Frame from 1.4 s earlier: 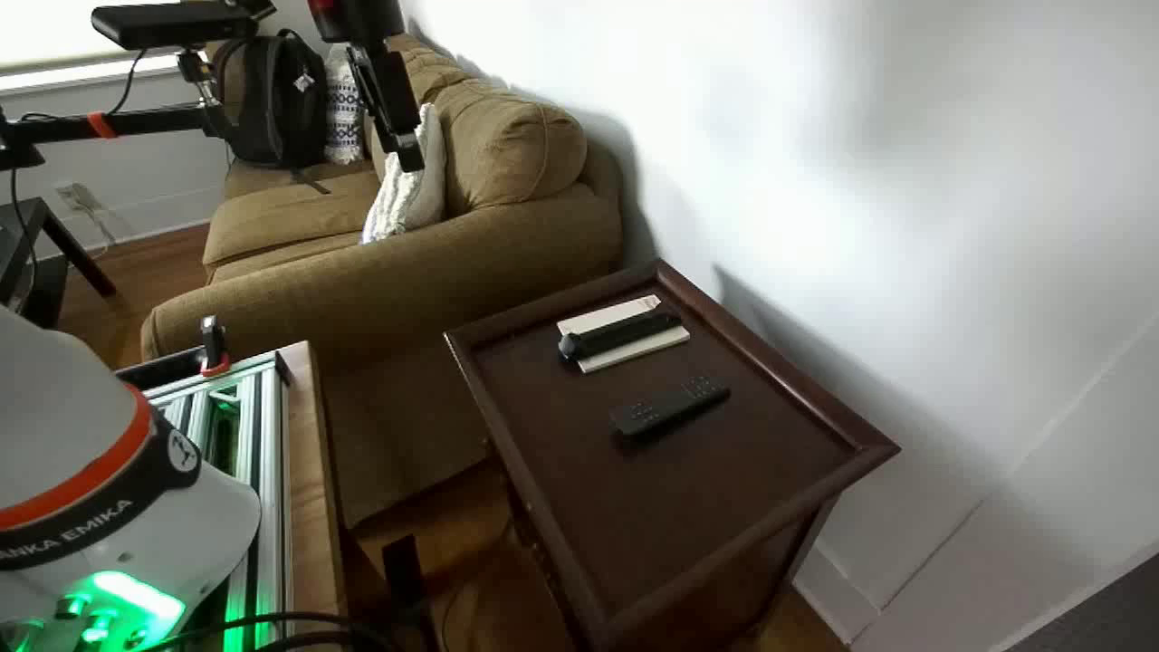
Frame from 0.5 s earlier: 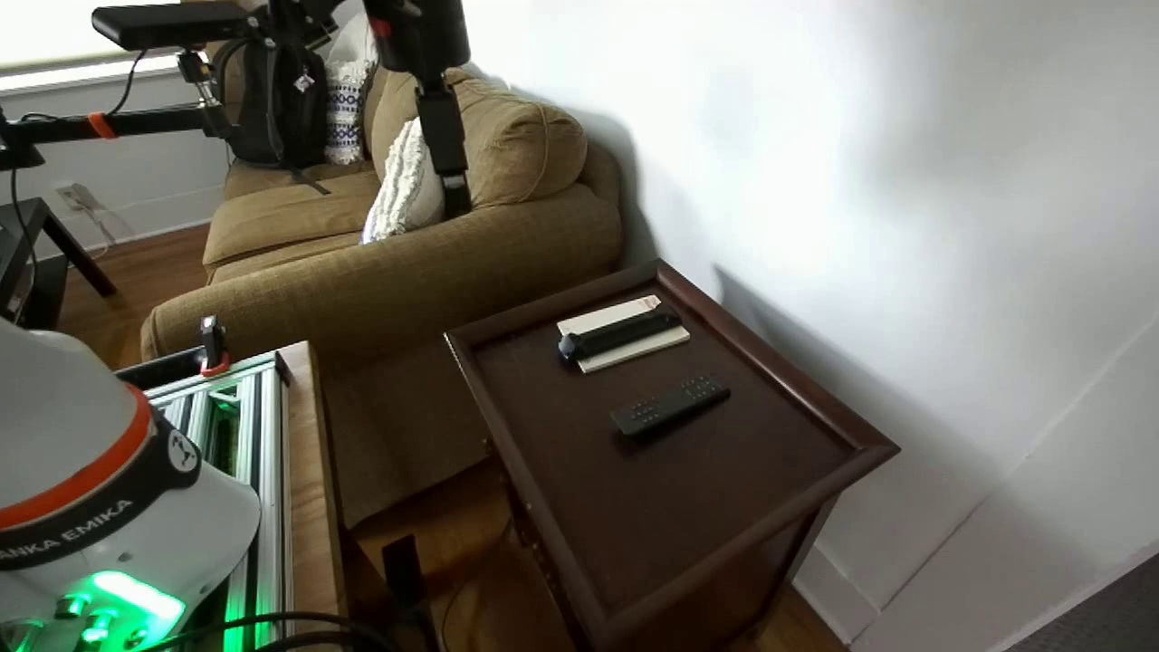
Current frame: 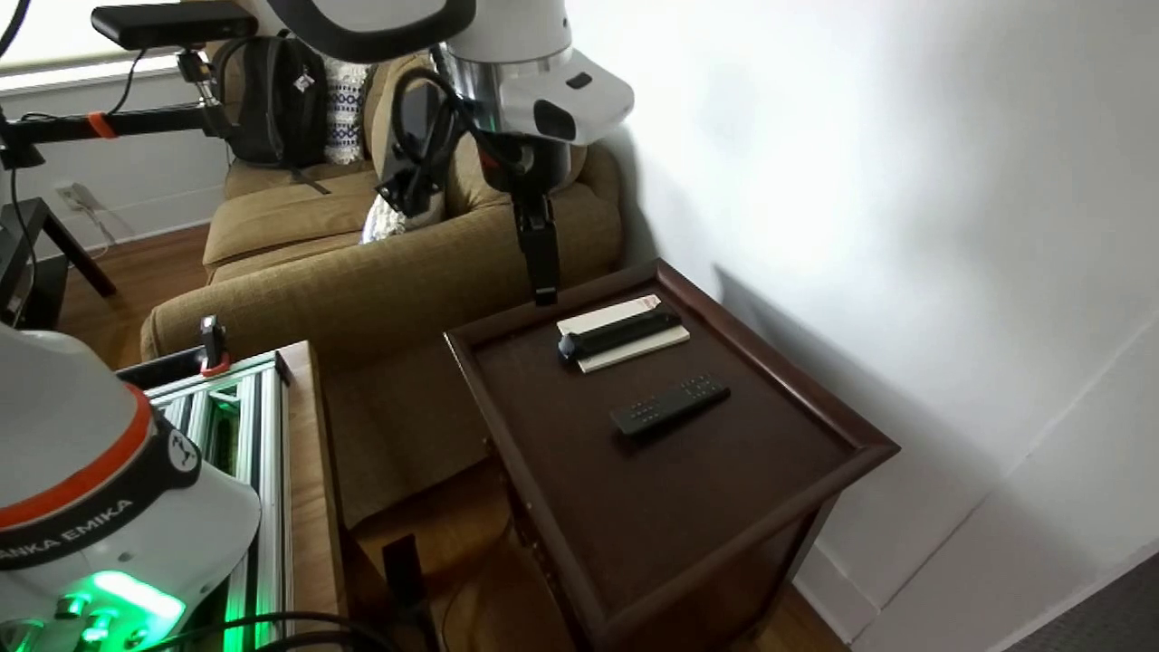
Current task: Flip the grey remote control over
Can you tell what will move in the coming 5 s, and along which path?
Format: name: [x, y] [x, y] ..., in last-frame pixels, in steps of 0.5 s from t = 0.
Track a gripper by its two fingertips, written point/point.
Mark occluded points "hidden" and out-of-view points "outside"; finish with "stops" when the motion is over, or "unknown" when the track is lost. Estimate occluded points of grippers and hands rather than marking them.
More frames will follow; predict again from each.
gripper: [547, 302]/[535, 250] [557, 312]/[544, 259] [605, 356]/[577, 298] [652, 397]/[614, 343] [678, 416]/[638, 367] [674, 425]/[634, 375] [685, 433]/[643, 385] [685, 429]/[650, 386] [684, 423]/[658, 390] [690, 427]/[661, 389] [686, 419]/[667, 393]

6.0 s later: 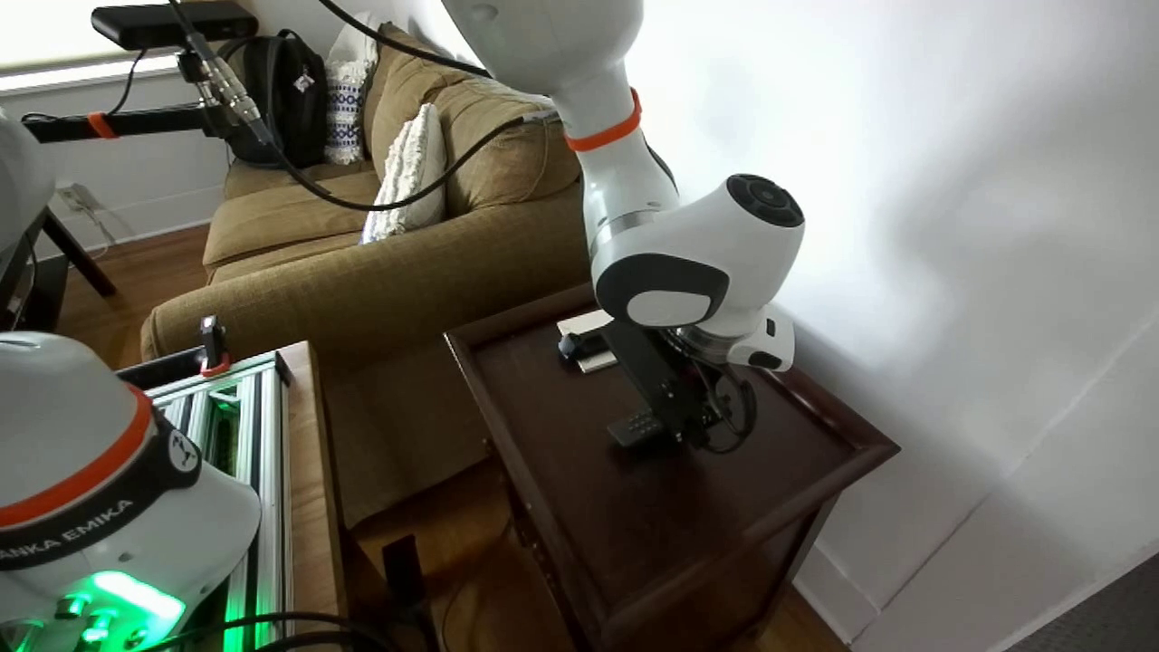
gripper: [680, 429]/[659, 400] [683, 448]/[647, 397] [694, 459]/[655, 405] [685, 440]/[654, 399] [675, 431]/[658, 407] [676, 418]/[664, 402] [675, 413]/[665, 399] [685, 424]/[674, 408] [682, 434]/[672, 418] [681, 431]/[671, 418] [681, 424]/[669, 413]

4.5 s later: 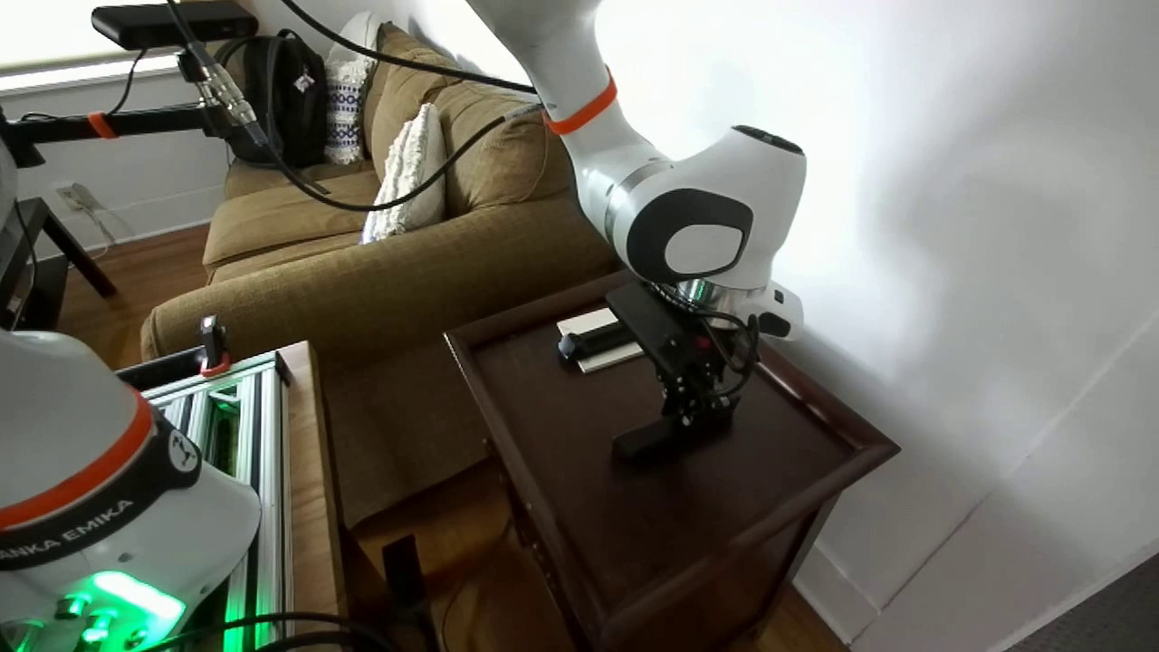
gripper: [680, 431]/[670, 418] [681, 423]/[669, 412] [686, 416]/[674, 408] [690, 413]/[677, 408] [689, 411]/[676, 406] [697, 415]/[685, 412] [706, 422]/[679, 417] [726, 413]/[681, 403] [737, 393]/[696, 368] [721, 377]/[683, 342] [712, 375]/[677, 332]

